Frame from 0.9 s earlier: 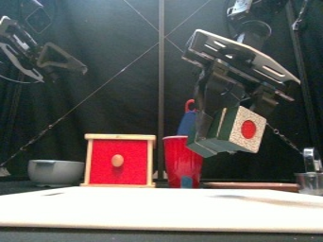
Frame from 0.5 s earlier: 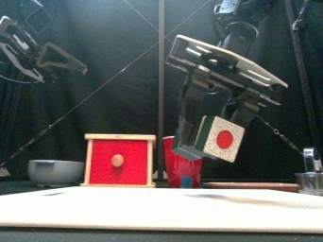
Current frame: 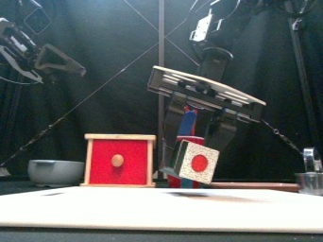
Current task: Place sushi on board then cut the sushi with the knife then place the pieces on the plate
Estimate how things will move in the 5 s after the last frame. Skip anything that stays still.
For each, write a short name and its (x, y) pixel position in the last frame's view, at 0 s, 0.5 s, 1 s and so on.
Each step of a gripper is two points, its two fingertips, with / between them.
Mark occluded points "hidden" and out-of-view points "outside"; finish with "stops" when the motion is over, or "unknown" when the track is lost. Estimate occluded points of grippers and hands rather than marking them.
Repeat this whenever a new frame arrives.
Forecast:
toy sushi roll: (190, 162) (191, 170) (185, 179) stops
robot's left gripper: (77, 68)/(77, 68) (76, 70)/(75, 70) (76, 70)/(76, 70) (76, 70)/(76, 70) (76, 70)/(76, 70) (79, 73)/(79, 73) (82, 78)/(81, 78) stops
robot's right gripper: (158, 140)/(191, 153) (158, 144)/(192, 158) (152, 146)/(196, 165) (149, 107)/(187, 131) (160, 54)/(185, 84) (175, 61)/(190, 79) (178, 70)/(189, 84) (180, 87)/(187, 97) (182, 100)/(188, 106) (185, 104)/(191, 108) (181, 111)/(186, 116)

